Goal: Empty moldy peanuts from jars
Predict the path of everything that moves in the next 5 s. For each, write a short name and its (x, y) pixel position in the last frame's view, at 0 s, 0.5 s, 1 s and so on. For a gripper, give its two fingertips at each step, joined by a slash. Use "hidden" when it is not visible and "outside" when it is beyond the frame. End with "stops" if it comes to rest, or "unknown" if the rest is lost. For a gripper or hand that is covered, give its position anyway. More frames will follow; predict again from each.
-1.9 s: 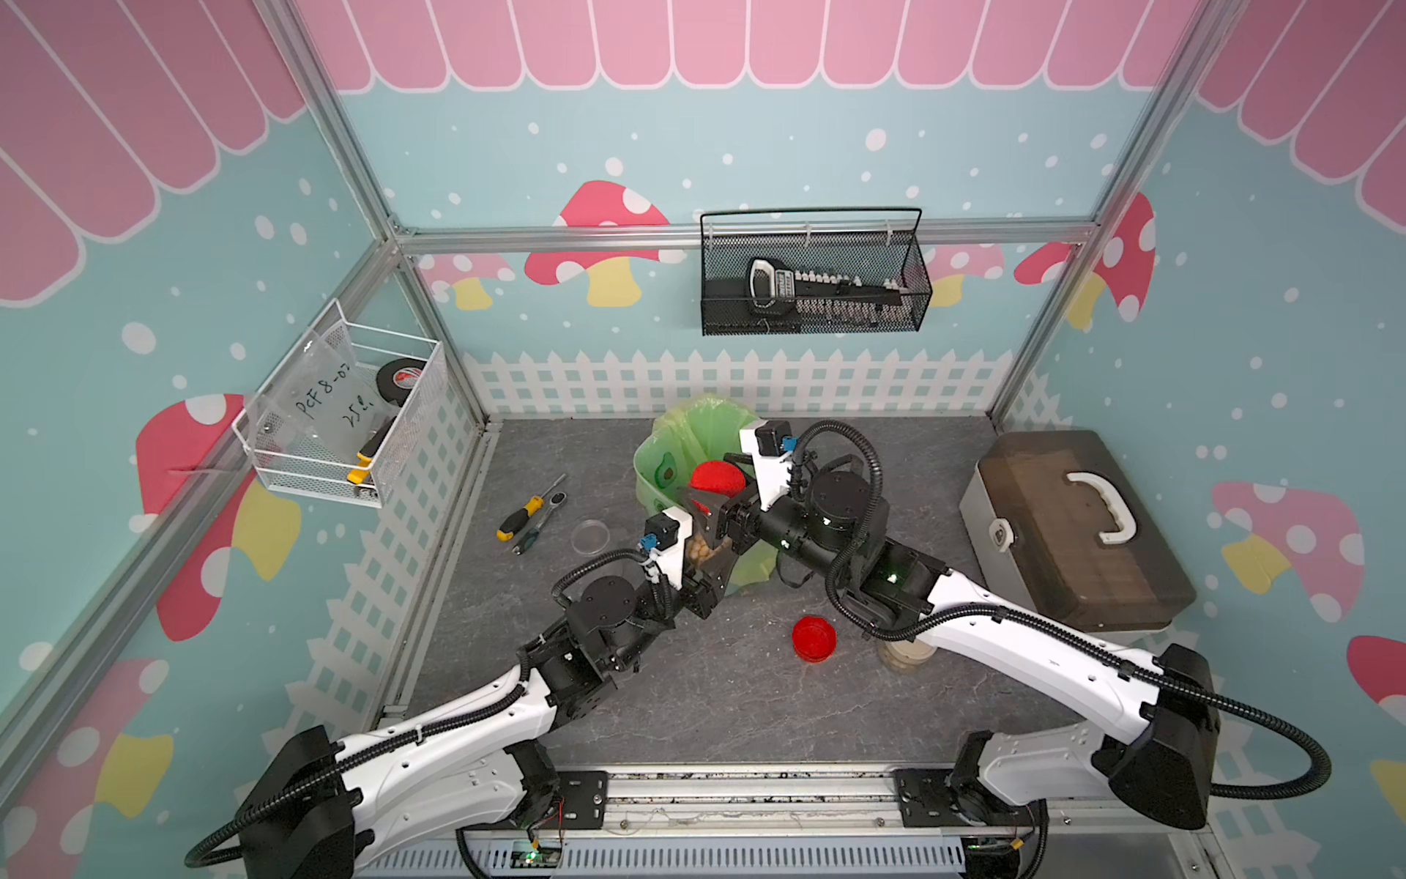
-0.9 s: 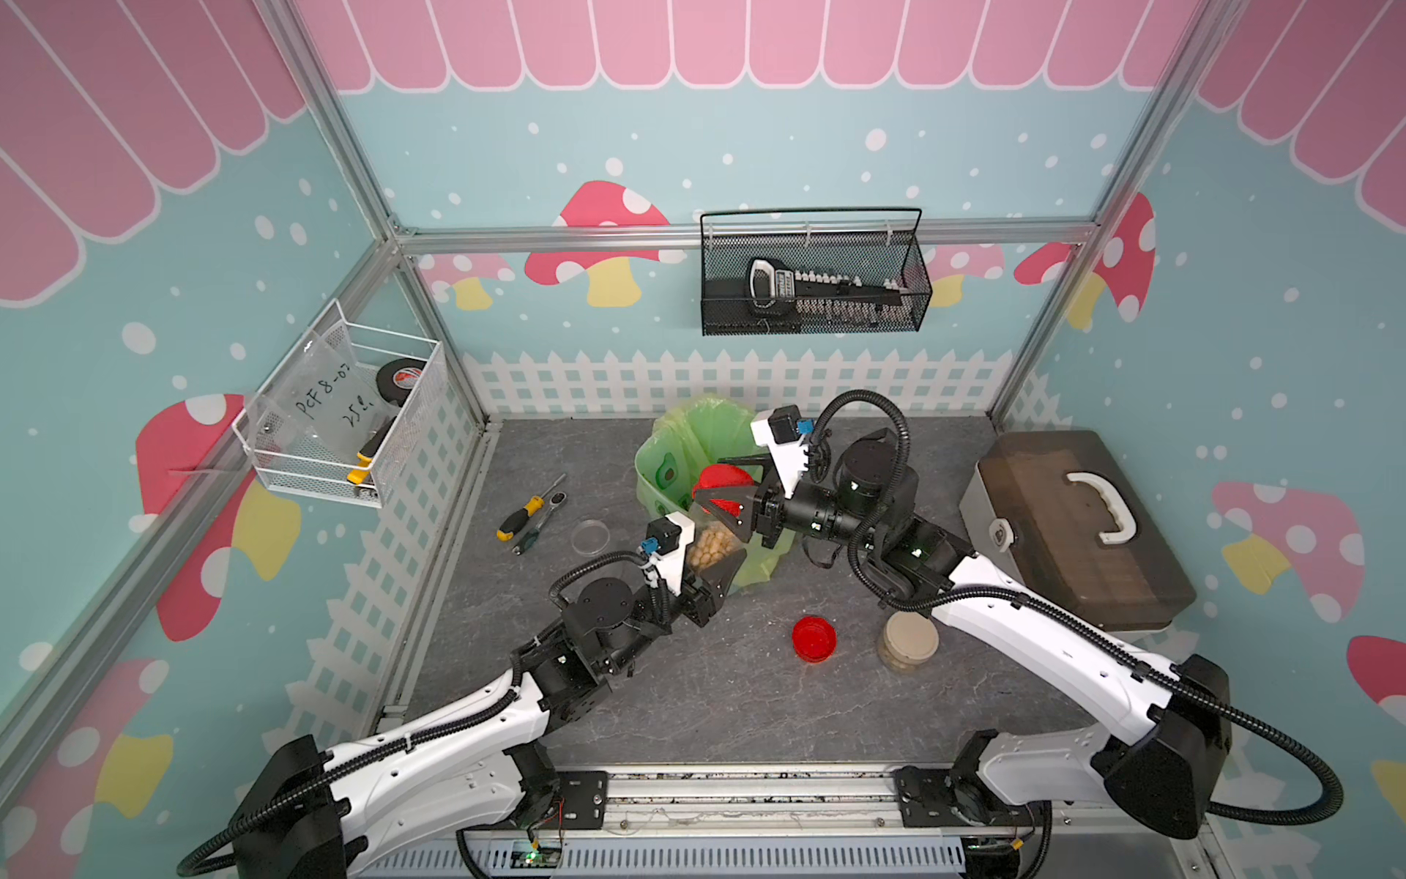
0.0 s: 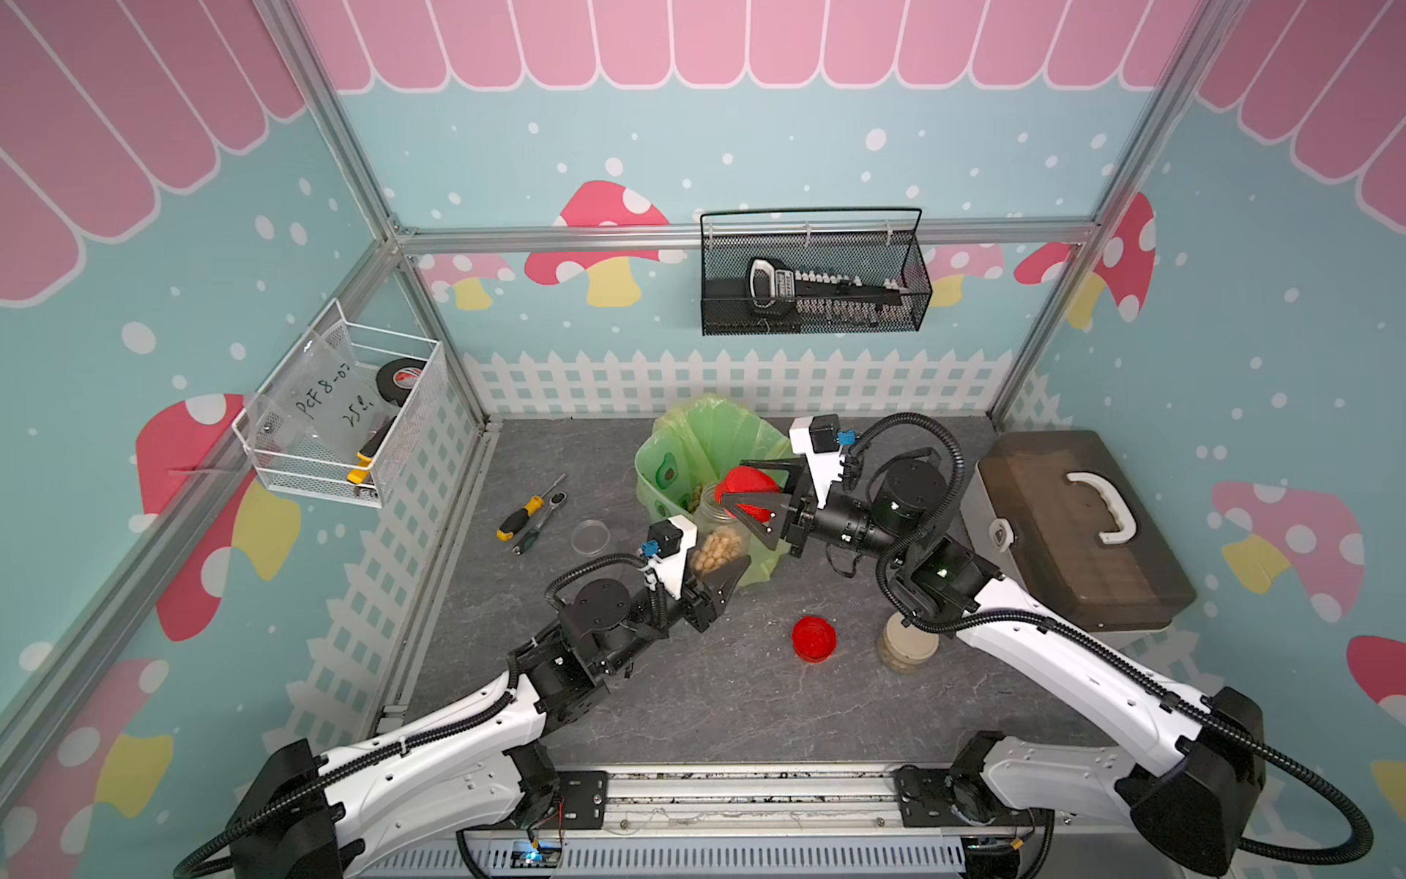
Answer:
clear plastic jar: (718, 527) (714, 523) (707, 521) (707, 521) (706, 521) (705, 521) (706, 521) (709, 524) (714, 513) (721, 472) hidden
red jar lid: (747, 490) (800, 490) (841, 497) hidden hidden hidden hidden hidden (837, 598) stops
batch of peanuts: (716, 549) (712, 545) (705, 541) (704, 541) (702, 541) (701, 541) (701, 541) (705, 543) (710, 533) (710, 494) hidden
robot's left gripper: (716, 535)/(745, 558) (709, 530)/(739, 551) (700, 528)/(731, 547) (699, 528)/(730, 547) (697, 528)/(728, 547) (697, 528)/(728, 547) (697, 529)/(729, 547) (699, 530)/(730, 549) (704, 521)/(736, 539) (688, 487)/(723, 508) (658, 470)/(687, 494)
robot's right gripper: (723, 497)/(738, 471) (772, 493)/(796, 469) (811, 499)/(844, 481) (824, 545)/(858, 532) (819, 573)/(850, 563) (809, 588)/(843, 579) (806, 586)/(846, 574) (805, 557)/(844, 546) (818, 545)/(871, 532) (830, 538)/(882, 530) (833, 538)/(883, 530)

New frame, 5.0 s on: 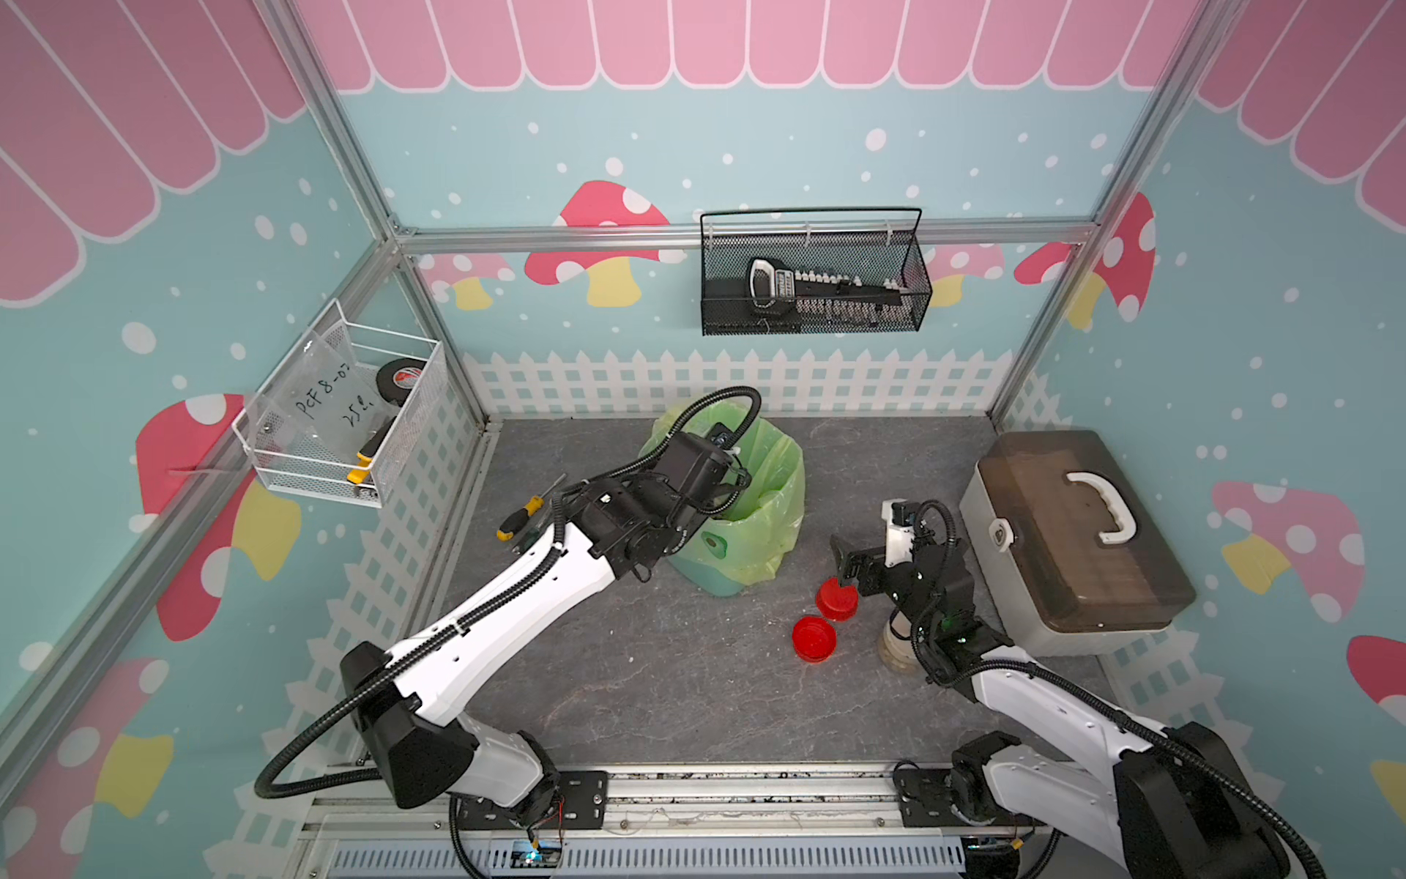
robot's left gripper: (658, 470)/(687, 494) (645, 439)/(663, 469) (645, 425)/(651, 458) (647, 425)/(650, 459) (648, 426)/(650, 460) (650, 425)/(650, 458) (657, 430)/(654, 463) (659, 423)/(656, 456) (659, 434)/(655, 467) (664, 423)/(657, 455) (658, 420)/(652, 452)

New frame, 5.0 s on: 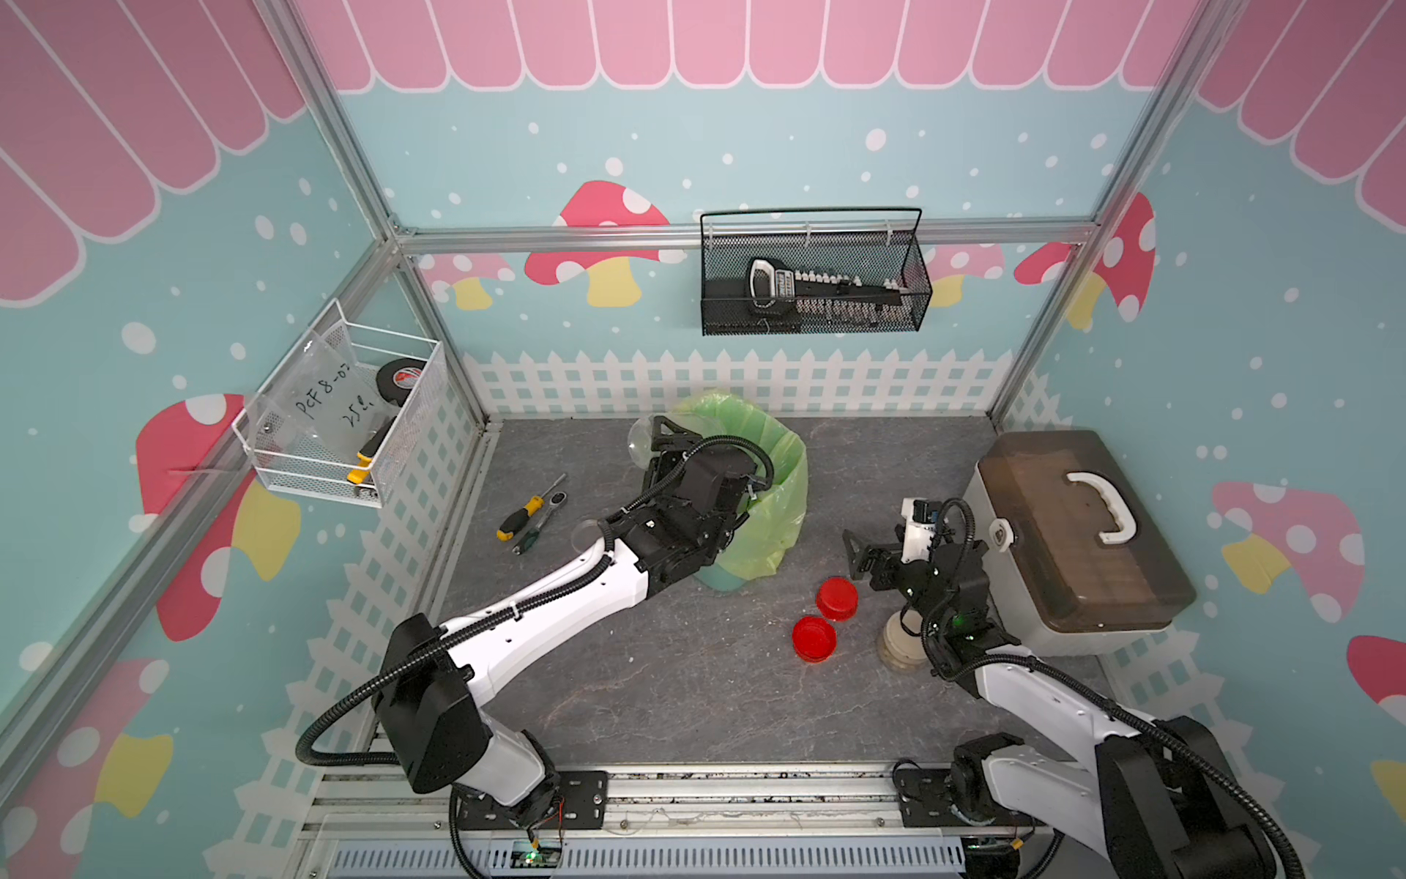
clear plastic jar: (666, 448) (659, 450) (657, 455) (659, 451) (662, 447) (665, 442) (670, 430) (675, 418) (673, 419) (666, 429) (669, 473)
robot's left gripper: (658, 420)/(652, 452) (652, 423)/(646, 454) (652, 427)/(645, 460) (657, 435)/(647, 467) (657, 436)/(647, 468) (658, 413)/(657, 447) (669, 411)/(686, 447) (643, 418)/(675, 444) (658, 424)/(688, 440) (661, 434)/(688, 448) (644, 485)/(672, 502)

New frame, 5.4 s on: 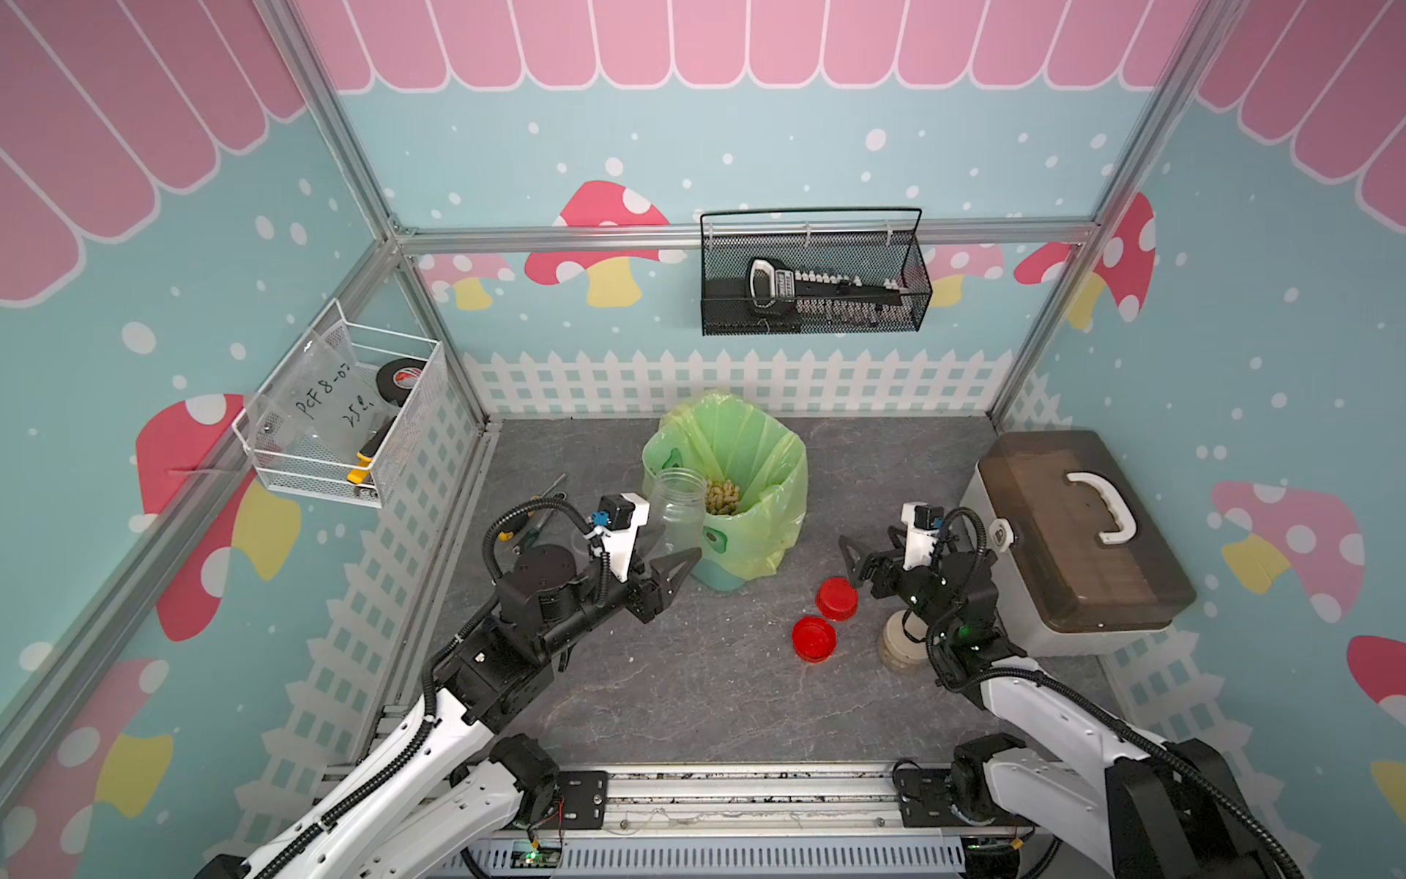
clear plastic jar: (677, 521) (701, 572) (719, 598) (737, 610) (741, 609) (762, 587) (814, 561) (866, 536) stops
robot's left gripper: (667, 531)/(695, 551) (702, 572)/(725, 595) (729, 605)/(741, 639) (745, 622)/(751, 658) (748, 622)/(754, 662) (723, 593)/(748, 650) (677, 575)/(716, 612) stops
robot's right gripper: (841, 538)/(885, 532) (800, 543)/(810, 510) (754, 618)/(744, 563) (741, 643)/(727, 583) (734, 634)/(728, 589) (744, 596)/(755, 560) (828, 538)/(861, 527) (852, 521)/(888, 518) (851, 512)/(885, 512) (844, 508)/(890, 507) (859, 499)/(914, 500)

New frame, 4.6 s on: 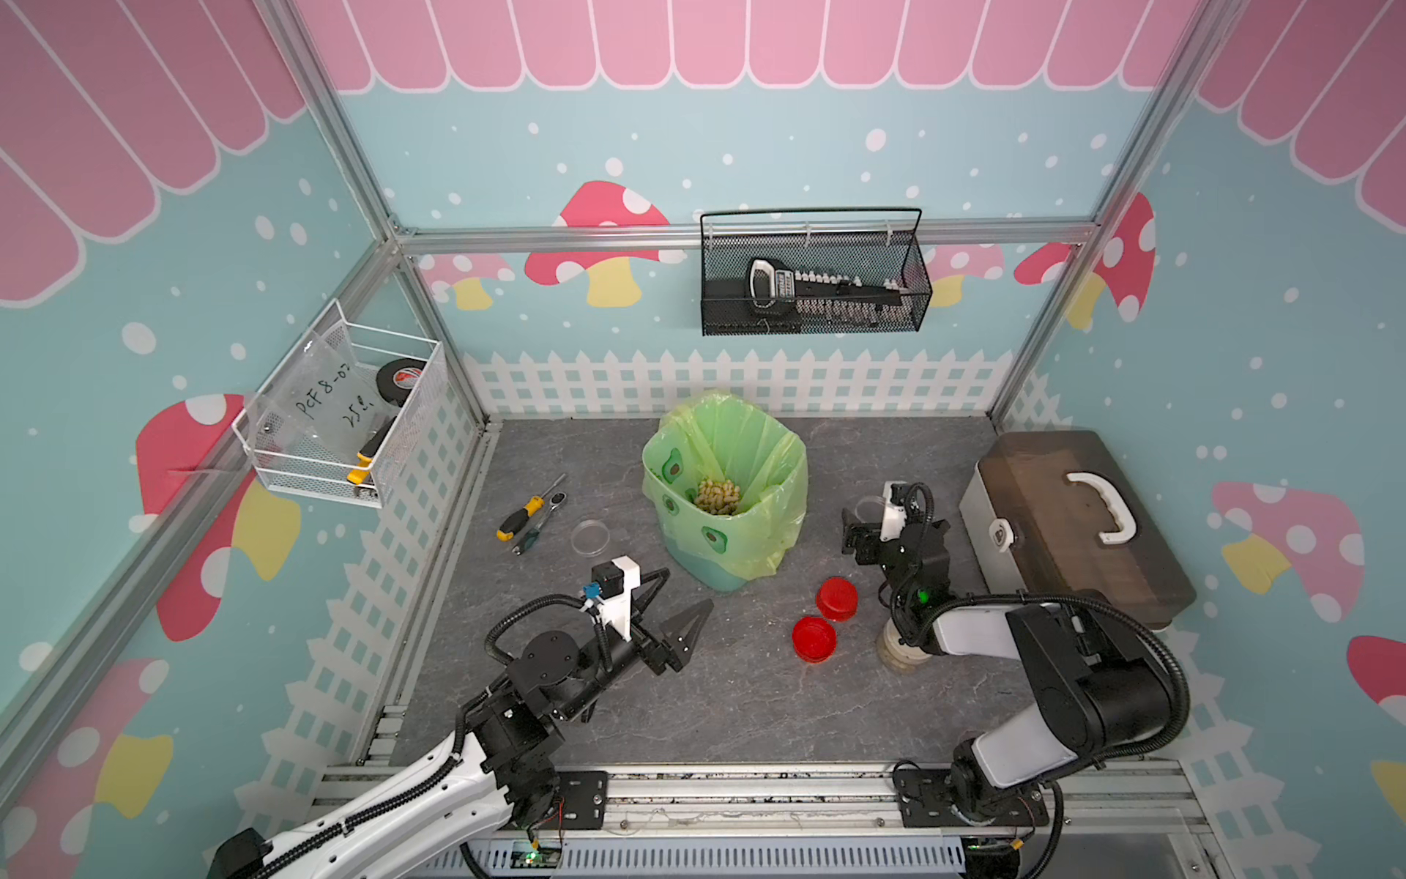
peanut jar with beige lid: (907, 642) (907, 642) (907, 642) (907, 642) (904, 640) (897, 634) (892, 631) (890, 629) (893, 623) (868, 618) (802, 613)
robot's left gripper: (670, 572)/(710, 603) (669, 571)/(713, 600) (688, 517)/(739, 542) (689, 532)/(738, 562) (688, 541)/(735, 572) (689, 541)/(736, 573) (691, 543)/(738, 575) (695, 545)/(741, 577) (698, 545)/(744, 578) (686, 548)/(730, 584) (663, 587)/(711, 615)
robot's right gripper: (845, 511)/(893, 510) (866, 506)/(922, 507) (872, 579)/(929, 585) (876, 614)/(937, 616) (874, 625)/(936, 629) (871, 637)/(923, 642) (860, 639)/(915, 640) (855, 631)/(911, 631) (860, 628)/(904, 628) (850, 605)/(895, 602) (768, 616)/(807, 600)

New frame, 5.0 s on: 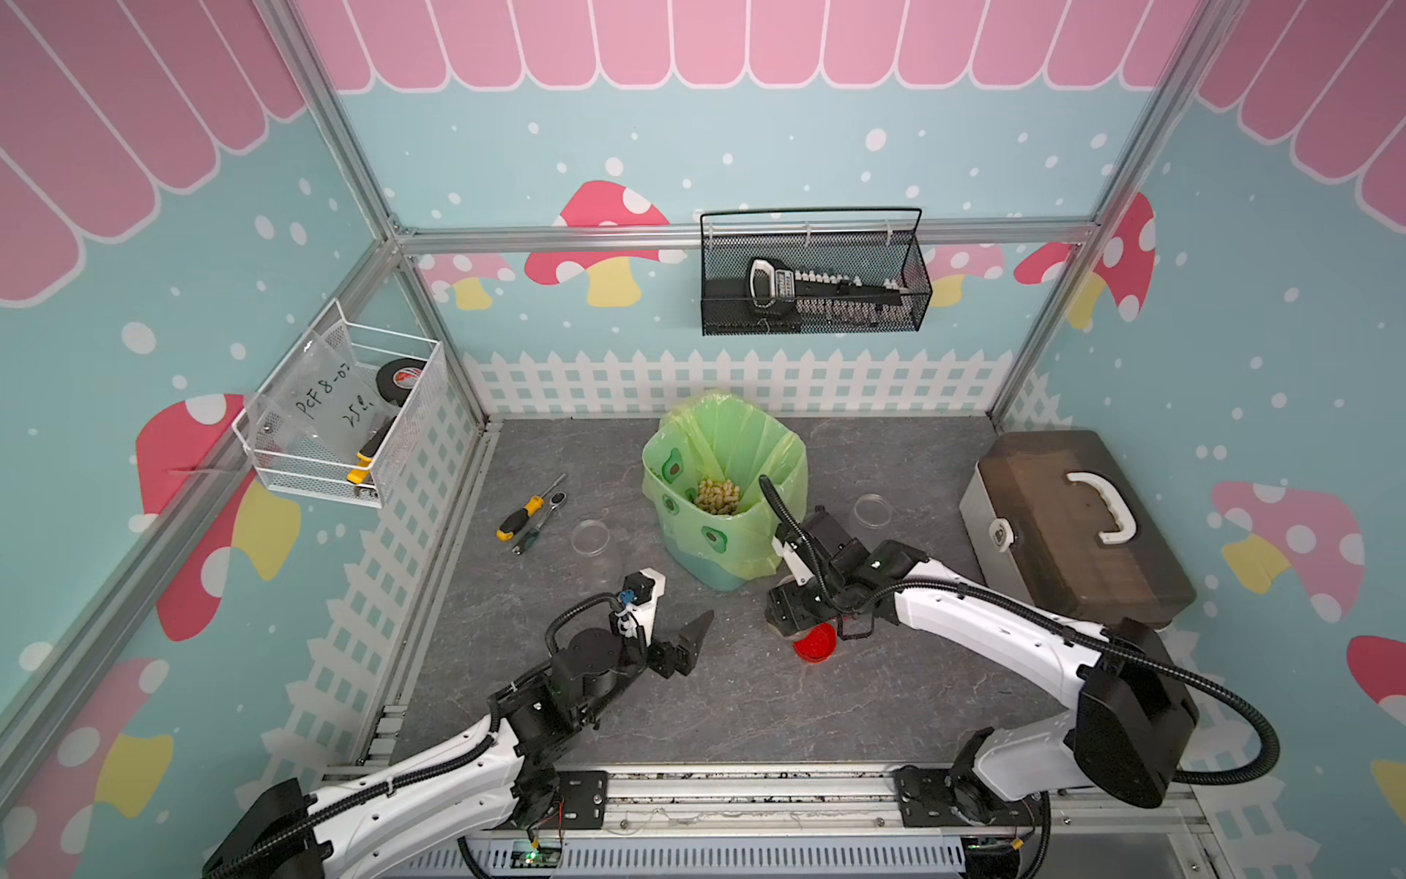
peanut jar with beige lid: (802, 613) (771, 644) (776, 649) (778, 651) (778, 653) (774, 654) (769, 654) (763, 651) (757, 649) stops
robot's left gripper: (663, 587)/(711, 615) (678, 612)/(727, 646) (685, 621)/(732, 658) (704, 645)/(747, 687) (719, 645)/(761, 688) (725, 643)/(767, 686) (725, 644)/(766, 688) (733, 637)/(774, 685) (730, 628)/(772, 676) stops
robot's right gripper: (768, 616)/(807, 600) (745, 650)/(782, 630) (751, 653)/(796, 629) (759, 651)/(806, 626) (755, 654)/(801, 629) (753, 661)/(799, 635) (757, 660)/(794, 638) (747, 646)/(784, 623) (738, 650)/(771, 626) stops

